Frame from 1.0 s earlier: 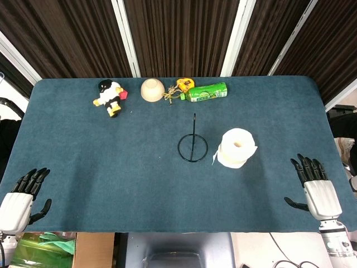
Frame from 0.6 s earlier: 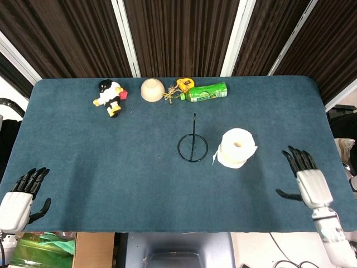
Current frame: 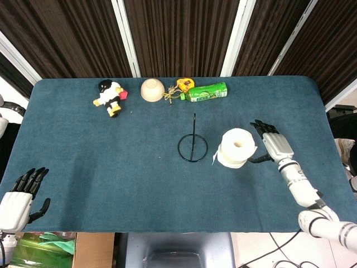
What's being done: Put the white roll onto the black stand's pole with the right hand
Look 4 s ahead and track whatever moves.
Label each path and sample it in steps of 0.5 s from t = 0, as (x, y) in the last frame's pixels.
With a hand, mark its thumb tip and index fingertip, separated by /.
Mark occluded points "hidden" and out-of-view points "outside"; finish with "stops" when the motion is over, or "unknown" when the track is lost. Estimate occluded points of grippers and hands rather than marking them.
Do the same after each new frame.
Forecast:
white paper roll: (236, 148) (234, 148) (236, 145) (229, 125) (212, 113) (197, 112) (197, 117) (195, 128) (191, 142)
right robot hand: (248, 159)/(250, 123) (241, 162)/(239, 129) (242, 157)/(242, 128) (237, 144)/(242, 108) (223, 136)/(228, 94) (207, 135)/(212, 91) (205, 136)/(210, 93) (211, 137)/(217, 92) (218, 141)/(224, 95)

